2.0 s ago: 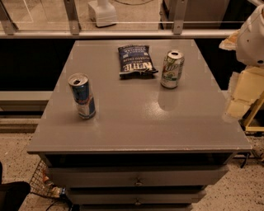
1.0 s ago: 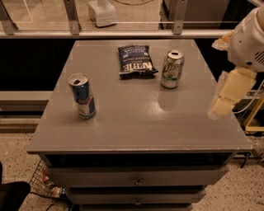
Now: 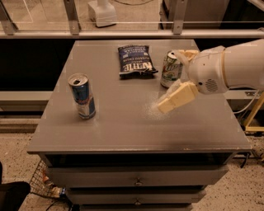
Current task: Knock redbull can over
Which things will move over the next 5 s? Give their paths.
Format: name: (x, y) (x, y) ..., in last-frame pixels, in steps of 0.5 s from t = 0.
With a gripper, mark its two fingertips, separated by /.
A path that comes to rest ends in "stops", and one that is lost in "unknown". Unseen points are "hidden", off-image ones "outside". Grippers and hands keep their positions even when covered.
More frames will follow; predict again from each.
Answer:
robot gripper with yellow fingers: (156, 108)/(174, 52) (136, 103)/(159, 48) (125, 105)/(149, 50) (118, 111)/(141, 56) (111, 115)/(134, 61) (106, 116)/(128, 66) (97, 117)/(120, 70) (89, 119)/(111, 72) (79, 122)/(101, 73) (73, 109)/(85, 82) (71, 103)/(79, 86)

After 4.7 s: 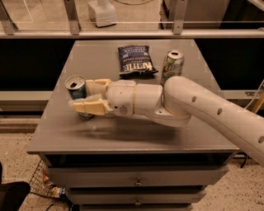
blue and silver Red Bull can: (80, 98) (79, 99) (78, 101) (78, 99) (80, 94) (84, 94) (86, 96) (88, 100) (87, 104) (86, 107) (84, 110)
robot gripper with yellow fingers: (71, 104)/(80, 85) (71, 103)/(79, 86) (71, 103)/(78, 87) (70, 103)/(76, 86) (70, 99)/(73, 83) (73, 101)/(76, 85) (76, 104)/(79, 89) (78, 110)/(81, 94) (77, 115)/(80, 99) (76, 119)/(79, 102) (75, 123)/(78, 106)

